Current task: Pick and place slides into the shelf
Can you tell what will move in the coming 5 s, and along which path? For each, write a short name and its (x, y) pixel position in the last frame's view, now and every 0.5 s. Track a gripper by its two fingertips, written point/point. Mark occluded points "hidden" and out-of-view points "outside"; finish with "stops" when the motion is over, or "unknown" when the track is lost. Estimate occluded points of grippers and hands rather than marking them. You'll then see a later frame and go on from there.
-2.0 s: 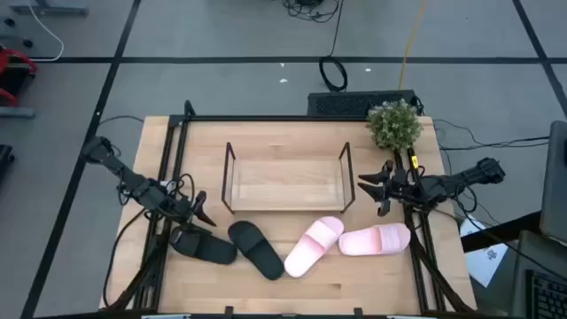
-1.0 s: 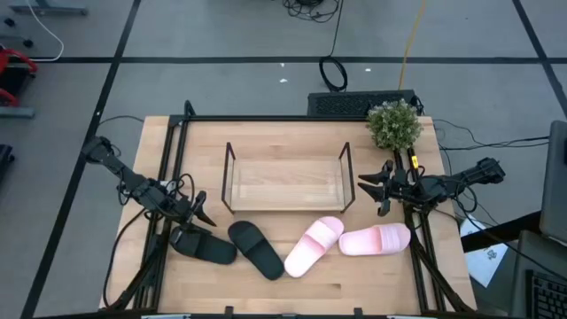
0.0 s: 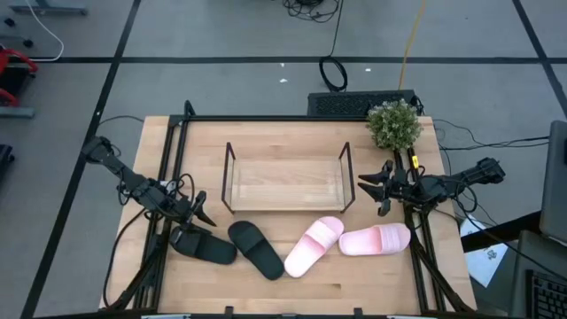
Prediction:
robot's left gripper: (216, 227)/(212, 233) (217, 225)/(213, 232) (214, 222)/(210, 228) (206, 210)/(201, 216) (193, 213)/(186, 220) (205, 250)/(200, 260) (217, 268)/(216, 278) (195, 252)/(200, 258) (200, 249)/(206, 253) stops
robot's right gripper: (357, 186)/(358, 180) (359, 182)/(359, 177) (366, 188)/(363, 185) (368, 193)/(364, 188) (378, 222)/(371, 213) (375, 268)/(367, 258) (358, 276)/(352, 267) (350, 280)/(344, 271) (342, 272)/(337, 262) stops

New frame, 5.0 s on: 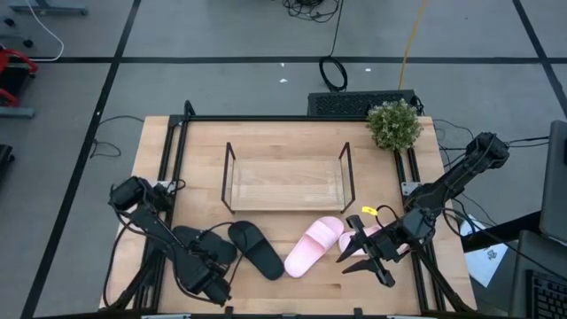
black slide sandal: (203, 245) (203, 245) (203, 245) (203, 245) (203, 245) (201, 244) (200, 243) (201, 262) (205, 283) (218, 296) (259, 269)
robot's left gripper: (199, 247)/(205, 251) (194, 245)/(200, 248) (195, 245)/(201, 248) (193, 244)/(199, 246) (191, 243)/(198, 246) (188, 241)/(194, 243) (189, 240)/(191, 241) (194, 248)/(195, 248) (193, 272)/(194, 272) (215, 280)/(215, 280) (254, 247)/(254, 247)

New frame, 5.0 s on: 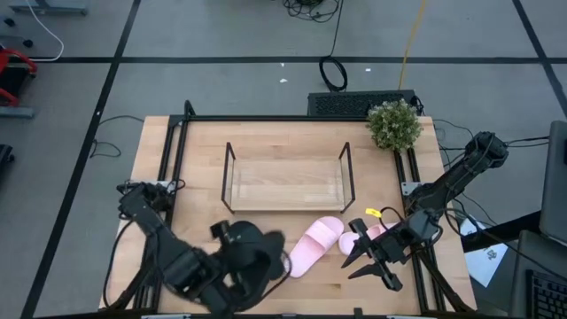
black slide sandal: (259, 269) (269, 225) (267, 203) (256, 193) (248, 182) stops
robot's left gripper: (254, 247)/(254, 247) (269, 206)/(269, 206) (269, 174)/(269, 174) (245, 170)/(245, 170) (243, 169)/(243, 169) (243, 164)/(243, 164) (241, 166)/(241, 166) (244, 168)/(244, 168) stops
robot's right gripper: (348, 278)/(343, 268) (348, 277)/(343, 268) (343, 269)/(338, 260) (340, 266)/(336, 257) stops

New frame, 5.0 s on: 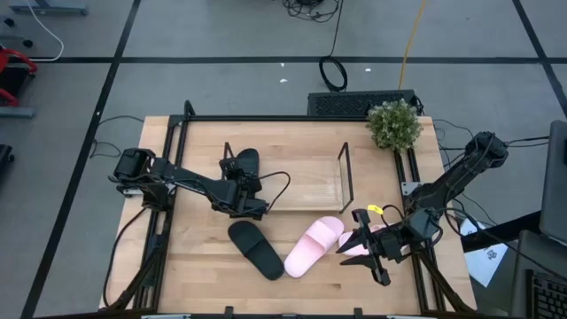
robot's left gripper: (241, 167)/(243, 171) (241, 170)/(242, 174) (241, 170)/(243, 175) (242, 175)/(244, 180) (244, 178)/(246, 182) (252, 217)/(254, 223) (257, 260)/(258, 266) (260, 256)/(261, 263) (260, 254)/(261, 260) (261, 255)/(261, 261) (264, 246)/(265, 256)

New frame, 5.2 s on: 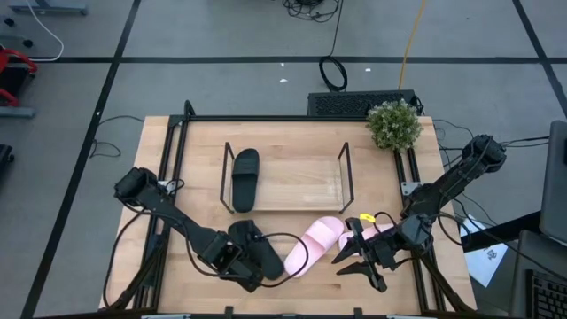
robot's left gripper: (264, 242)/(266, 258) (260, 245)/(266, 265) (250, 243)/(258, 263) (250, 243)/(259, 261) (245, 235)/(255, 252) (245, 234)/(255, 250) (245, 232)/(253, 248) (245, 232)/(253, 246) (245, 232)/(253, 246) (244, 232)/(252, 245) (247, 237)/(249, 241)

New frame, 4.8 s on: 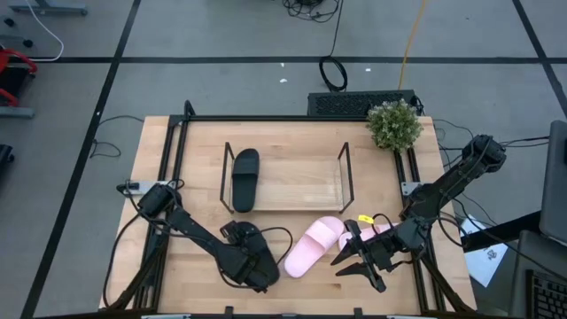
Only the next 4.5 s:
black slide sandal: (255, 253) (255, 263) (263, 274) (276, 226) (273, 205) (280, 190) (279, 184) (278, 179) (275, 177) (273, 180)
robot's left gripper: (245, 234)/(251, 243) (248, 243)/(249, 243) (263, 249)/(263, 249) (279, 206)/(279, 206) (274, 189)/(274, 189) (281, 171)/(281, 171) (272, 162)/(272, 162) (278, 160)/(278, 160) (274, 159)/(274, 159) (274, 163)/(274, 163)
robot's right gripper: (336, 274)/(332, 265) (336, 274)/(332, 265) (336, 274)/(332, 265) (338, 273)/(334, 264) (341, 258)/(339, 248) stops

